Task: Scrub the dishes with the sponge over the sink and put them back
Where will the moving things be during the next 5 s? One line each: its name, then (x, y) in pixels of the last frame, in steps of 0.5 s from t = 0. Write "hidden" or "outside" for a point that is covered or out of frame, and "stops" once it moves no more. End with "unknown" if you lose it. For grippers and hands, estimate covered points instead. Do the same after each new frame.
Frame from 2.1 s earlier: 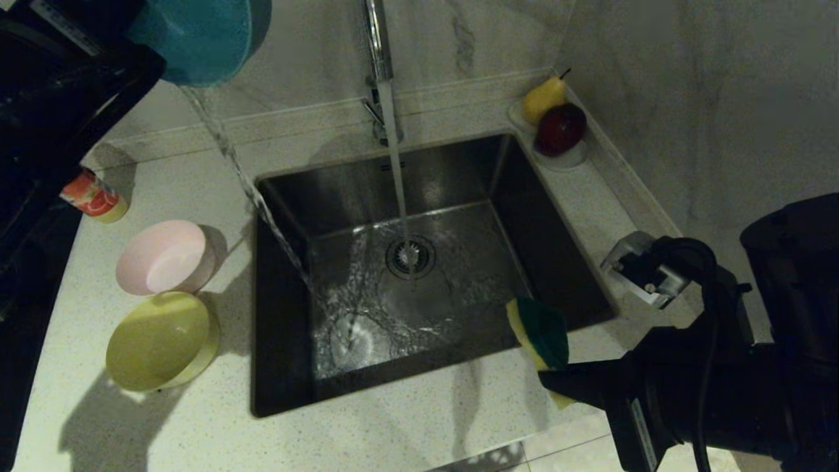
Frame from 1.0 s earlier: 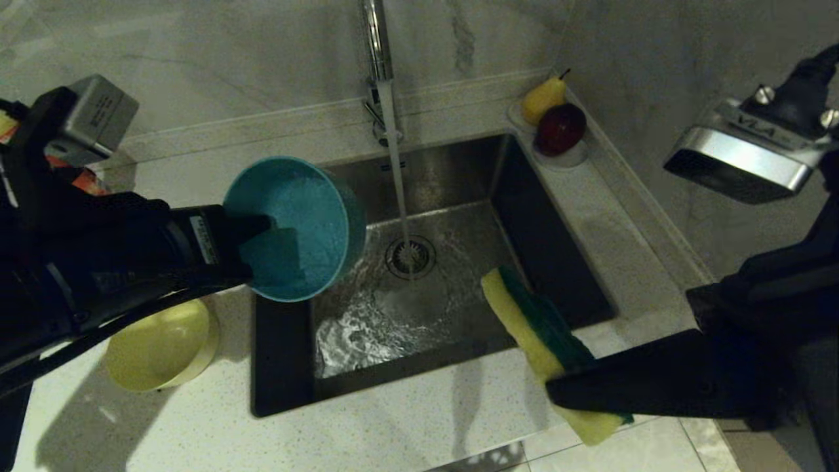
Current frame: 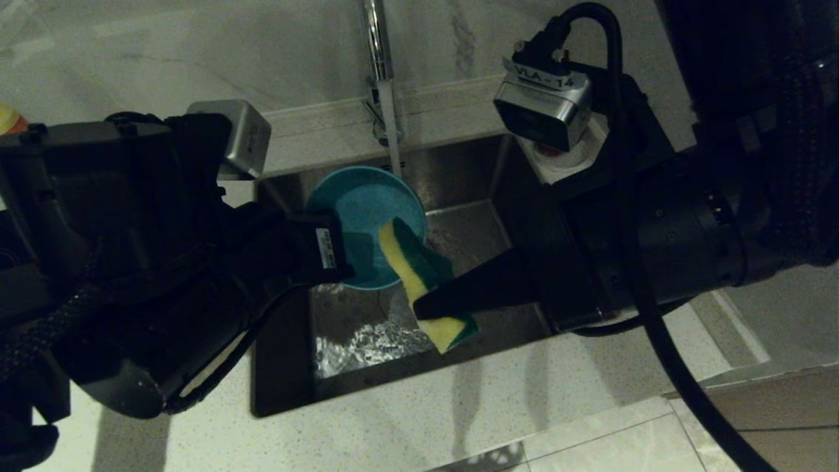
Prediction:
teal bowl: (366, 227) (376, 244) (378, 248) (374, 259) (374, 268) (373, 266) (370, 253) (368, 252) (367, 255) (364, 260) (361, 258)
yellow and green sponge: (427, 286) (396, 273) (402, 270) (395, 255) (397, 264) (400, 287) (383, 302) (370, 291) (386, 258) (387, 242) (387, 249)
robot's left gripper: (305, 203) (316, 215) (315, 218) (313, 230) (313, 238) (311, 232) (308, 220) (307, 225) (304, 223) (303, 233) (300, 231)
robot's right gripper: (455, 248) (413, 235) (415, 237) (402, 213) (406, 215) (422, 257) (388, 276) (372, 260) (400, 220) (392, 189) (360, 224)

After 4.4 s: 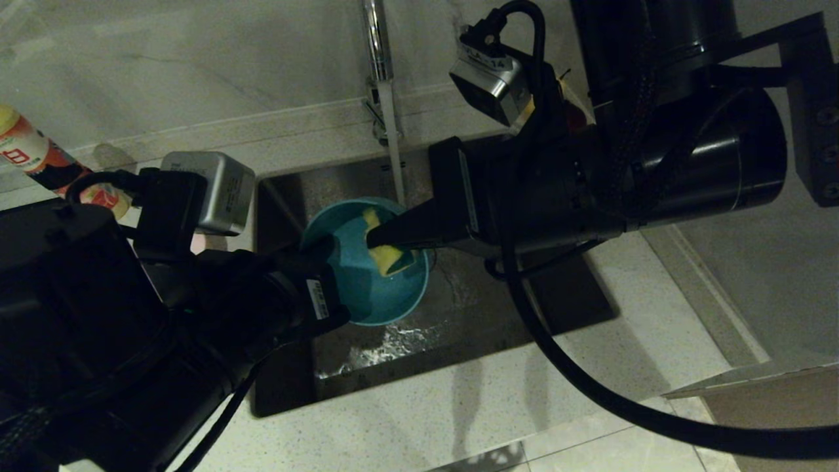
teal bowl: (364, 261) (361, 259) (358, 256) (355, 254) (354, 254) (352, 255) (350, 262) (347, 280) (347, 279) (342, 280) (338, 269)
yellow and green sponge: (387, 241) (387, 247) (388, 254) (387, 261) (372, 280) (359, 295) (377, 263) (363, 263) (348, 270) (355, 270) (346, 294)
robot's left gripper: (303, 231) (301, 232) (295, 229) (292, 225) (291, 224) (290, 227) (287, 234) (288, 249) (287, 246) (281, 248) (272, 240)
robot's right gripper: (396, 187) (362, 219) (381, 209) (398, 224) (363, 261) (364, 261) (384, 225) (371, 215) (349, 229) (362, 230) (376, 272)

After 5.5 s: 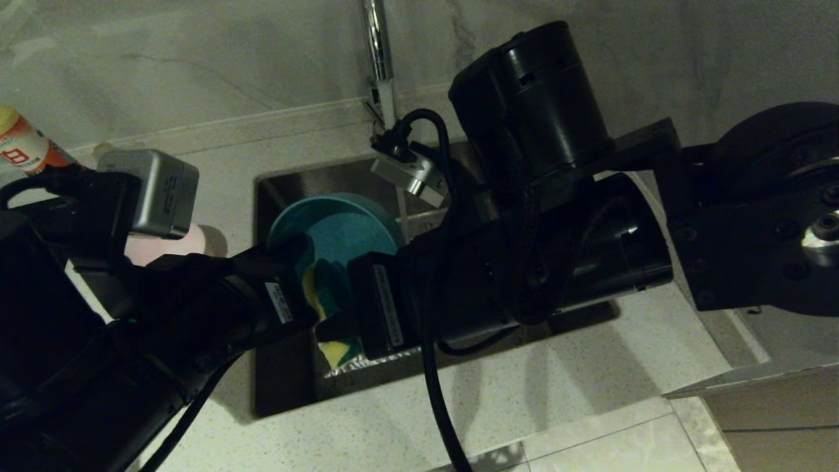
teal bowl: (336, 260) (331, 260) (325, 267) (338, 276) (366, 263) (382, 246) (376, 235) (378, 236) (385, 241) (390, 245) (387, 248)
yellow and green sponge: (334, 313) (343, 303) (371, 260) (405, 206) (520, 151) (609, 159) (630, 154) (630, 156) (628, 163) stops
robot's left gripper: (273, 232) (268, 233) (263, 241) (278, 257) (316, 252) (342, 246) (331, 239) (341, 236) (348, 244) (349, 249) (346, 254)
robot's right gripper: (337, 281) (347, 267) (384, 208) (417, 152) (569, 52) (698, 105) (707, 85) (702, 98) (696, 108) stops

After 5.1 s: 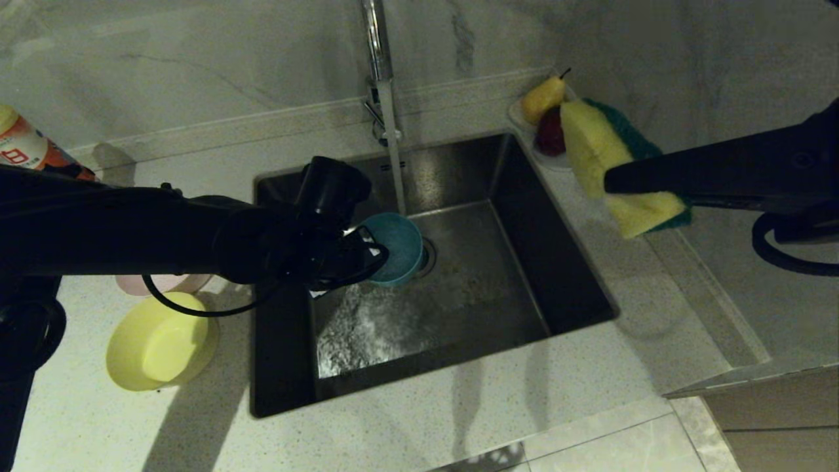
teal bowl: (387, 249) (367, 213) (341, 159) (307, 103) (271, 62) (250, 40) (238, 37) (229, 58) (227, 94) (126, 123) (26, 151)
yellow and green sponge: (625, 168) (631, 198) (638, 212) (626, 228) (608, 238) (598, 242) (599, 238) (611, 240) (631, 246) (623, 265) (616, 285)
robot's left gripper: (346, 253) (324, 213) (297, 157) (249, 94) (204, 47) (173, 23) (166, 20) (193, 93) (159, 93) outside outside
robot's right gripper: (692, 113) (695, 156) (698, 169) (670, 190) (647, 207) (638, 213) (638, 204) (655, 203) (670, 218) (655, 238) (650, 258)

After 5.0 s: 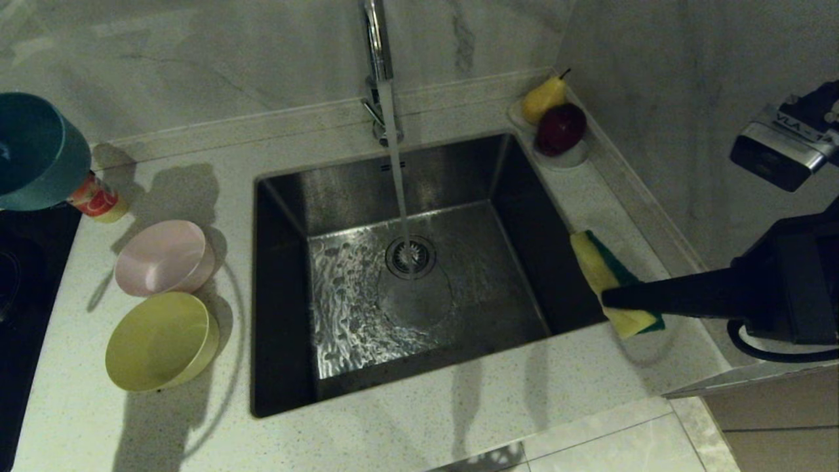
teal bowl: (26, 151) (2, 201) (1, 243) hidden hidden hidden hidden hidden hidden hidden hidden
yellow and green sponge: (616, 285) (611, 294) (610, 311) (606, 318) (603, 325) (606, 326) (610, 326) (616, 328) (626, 330) (635, 332) (637, 338)
robot's left gripper: outside outside outside outside outside outside outside outside outside (11, 256) (50, 252)
robot's right gripper: (650, 258) (639, 270) (637, 288) (634, 302) (629, 305) (631, 306) (633, 305) (653, 309) (658, 304) (665, 310) (664, 317)

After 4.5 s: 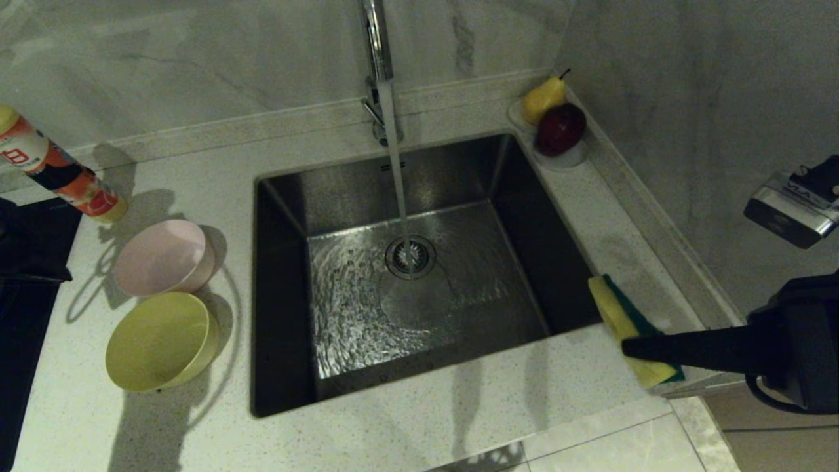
pink bowl: (165, 260) (165, 260) (165, 260) (165, 260) (164, 259) (164, 257) (157, 241) (141, 217) (147, 160) (233, 154) (345, 181)
yellow and green sponge: (636, 332) (638, 338) (639, 344) (641, 350) (641, 351) (641, 352) (645, 354) (644, 352) (649, 352) (660, 352) (666, 349)
robot's left gripper: (18, 256) (51, 253) (62, 249) (94, 246) (105, 251) (107, 253) (106, 257) (77, 231) (88, 171) (181, 165) (294, 187)
robot's right gripper: (665, 311) (664, 318) (670, 323) (670, 333) (667, 336) (669, 335) (670, 337) (674, 337) (678, 336) (694, 339) (700, 333)

